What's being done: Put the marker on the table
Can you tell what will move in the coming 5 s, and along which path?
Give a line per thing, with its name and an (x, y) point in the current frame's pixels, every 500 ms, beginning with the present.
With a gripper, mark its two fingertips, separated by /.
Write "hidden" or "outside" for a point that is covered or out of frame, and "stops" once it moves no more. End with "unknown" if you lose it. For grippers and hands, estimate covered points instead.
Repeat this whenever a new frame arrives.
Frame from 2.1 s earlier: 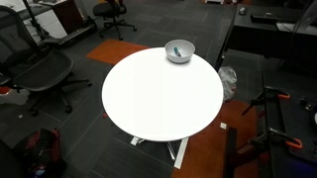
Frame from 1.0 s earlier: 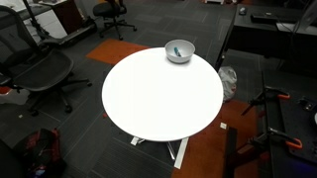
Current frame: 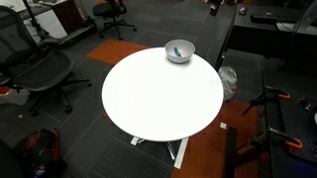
teal marker: (178, 53) (178, 53) (178, 53) (178, 53) (178, 53) (178, 53) (178, 53) (178, 53) (178, 53) (177, 48) (176, 40)
gripper: (228, 5)/(213, 15) (212, 22)/(198, 28) (202, 32)/(187, 37) (192, 39)/(178, 42) (188, 43)/(174, 46) (185, 45)/(172, 49) (185, 48)/(172, 52) (183, 52)/(174, 54) (179, 53)/(177, 54) (177, 47)/(174, 48) (176, 37)/(174, 38)

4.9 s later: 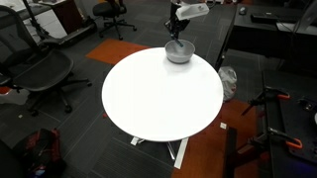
teal marker: (176, 40) (174, 41) (174, 54) (175, 68) (175, 82) (182, 88) (188, 97) (191, 103) (191, 105) (189, 104) (189, 104)
gripper: (176, 38)/(174, 39) (174, 39)/(171, 41) (168, 59)/(166, 62) (170, 80)/(171, 84) (172, 81)/(173, 84) (179, 87)/(180, 90) (186, 96)/(188, 99) (189, 102)/(191, 105) (189, 104)/(191, 107) (187, 98)/(192, 111) (186, 94)/(192, 111)

